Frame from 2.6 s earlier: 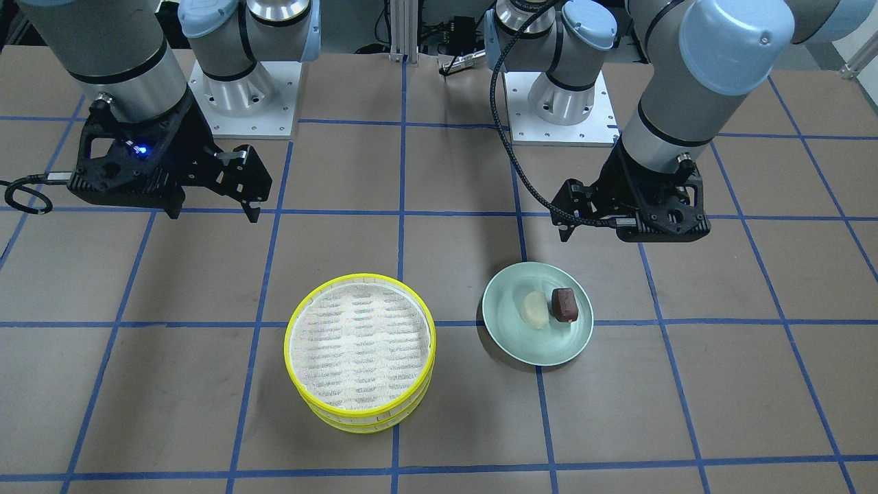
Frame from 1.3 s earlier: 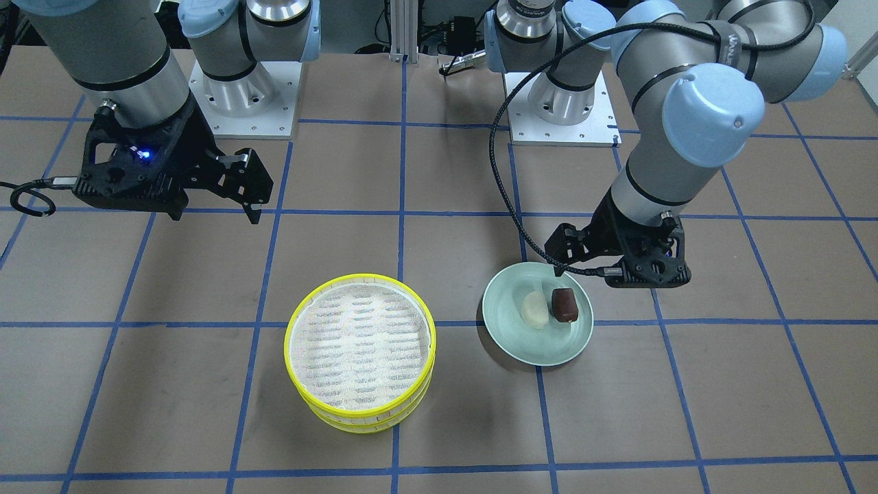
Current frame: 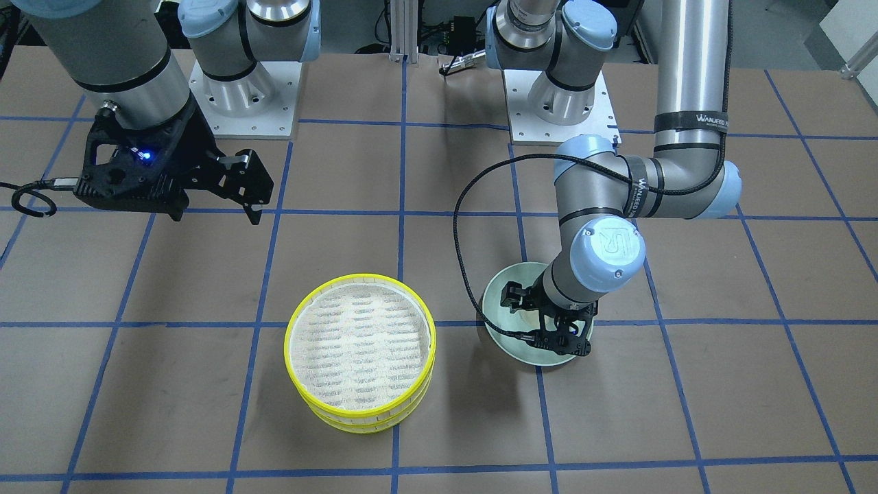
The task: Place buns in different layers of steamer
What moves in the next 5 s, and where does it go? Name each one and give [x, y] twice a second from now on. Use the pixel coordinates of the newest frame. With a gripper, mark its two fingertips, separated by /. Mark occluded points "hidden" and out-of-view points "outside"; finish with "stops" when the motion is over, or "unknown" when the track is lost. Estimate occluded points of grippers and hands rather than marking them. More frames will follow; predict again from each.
white bun: [534, 310] [534, 310] [533, 314] [536, 321] hidden hidden [583, 260] stops
yellow-rimmed steamer layer: [361, 349] [361, 349] [361, 349] [361, 349] [361, 349] [361, 349] [361, 349] [361, 349] [361, 349] [358, 349] [346, 338]
robot's left gripper: [556, 315]/[514, 307] [553, 316]/[512, 308] [538, 316]/[524, 313] [542, 321]/[534, 320] [555, 312]/[550, 311] [575, 277]/[568, 277] [588, 249]/[581, 249] stops
robot's right gripper: [255, 219]/[184, 215] [256, 219]/[186, 216] [256, 219]/[186, 215] [256, 219]/[185, 215] [256, 219]/[185, 215] [256, 219]/[185, 216] [263, 245]/[194, 241] [295, 324]/[234, 320] [312, 339]/[258, 335] [302, 339]/[274, 337] [281, 333]/[276, 333]

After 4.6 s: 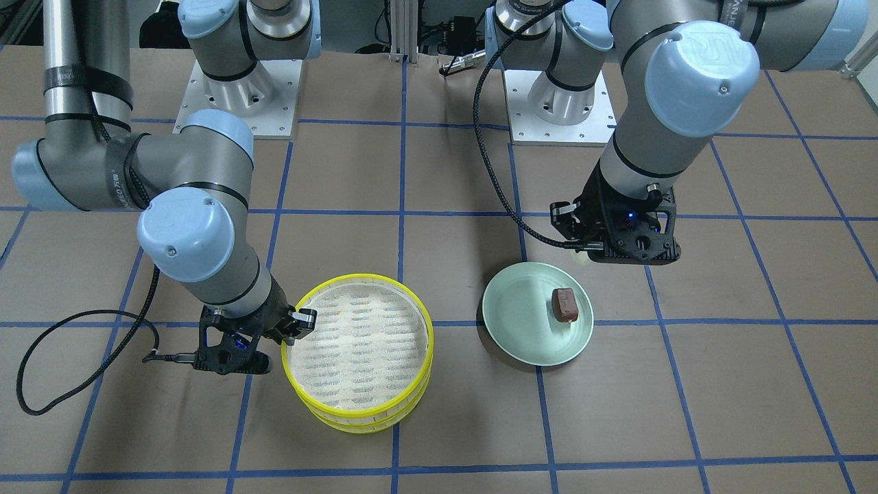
white bun: [583, 252] [582, 256] [538, 281] [453, 312] [388, 339] [372, 361] [361, 373] [358, 372] [355, 372] hidden hidden
yellow-rimmed steamer layer: [357, 349] [342, 335] [256, 314] [187, 304] [149, 299] [152, 297] [170, 300] [211, 309] [252, 318] [314, 337] [360, 351]
robot's left gripper: [585, 247]/[579, 247] [585, 250]/[579, 249] [551, 277]/[544, 276] [451, 308]/[445, 307] [387, 337]/[381, 336] [377, 354]/[365, 351] [397, 359]/[352, 348] [457, 346]/[401, 339] [543, 322]/[484, 321] [596, 305]/[540, 304] [584, 298]/[533, 295]
robot's right gripper: [294, 338]/[281, 337] [275, 326]/[269, 326] [192, 306]/[187, 306] [75, 293]/[68, 293] [66, 292]/[60, 293] [68, 293]/[62, 293] [72, 289]/[65, 289] [103, 290]/[97, 290] [201, 315]/[195, 315] [278, 334]/[273, 334] [292, 339]/[287, 338]

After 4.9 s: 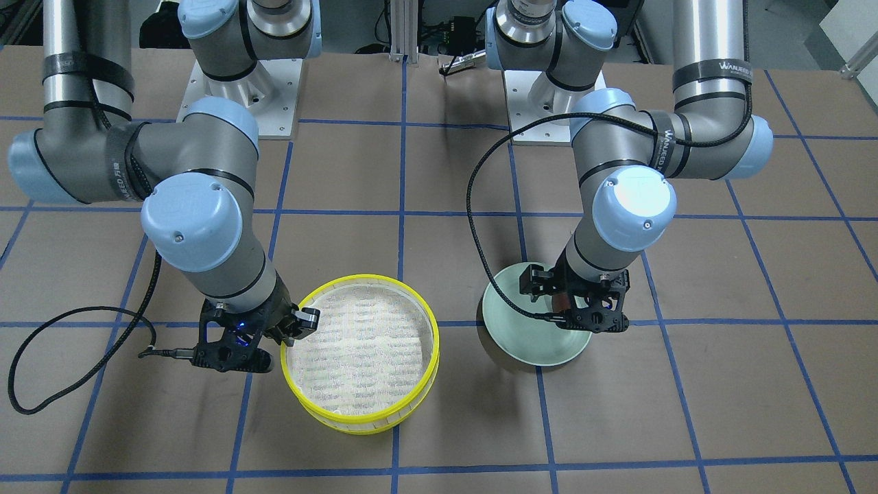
brown bun: [564, 305] [564, 305] [564, 305] hidden hidden hidden [562, 321] [506, 329] [454, 331] [393, 344] [332, 357]
robot's left gripper: [586, 299]/[534, 296] [586, 302]/[536, 299] [593, 304]/[544, 303] [588, 306]/[544, 307] [580, 309]/[544, 309] [570, 311]/[553, 311] [561, 326]/[551, 327] [501, 331]/[493, 331] [419, 335]/[411, 335] [383, 337]/[370, 336] [401, 336]/[356, 335]
robot's right gripper: [291, 339]/[286, 338] [291, 339]/[286, 338] [291, 337]/[286, 337] [292, 335]/[287, 334] [299, 334]/[285, 333] [292, 309]/[236, 308] [258, 202]/[185, 202] [260, 183]/[186, 184] stops

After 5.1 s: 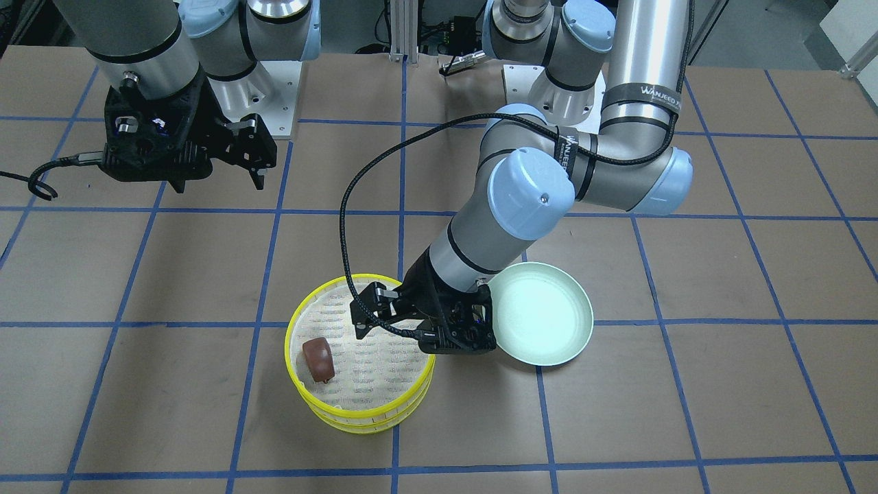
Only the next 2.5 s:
robot's left gripper: [415, 336]/[361, 334] [513, 323]/[453, 325] [621, 260]/[556, 268] [613, 217]/[551, 224] [596, 201]/[536, 205] [599, 197]/[539, 202]

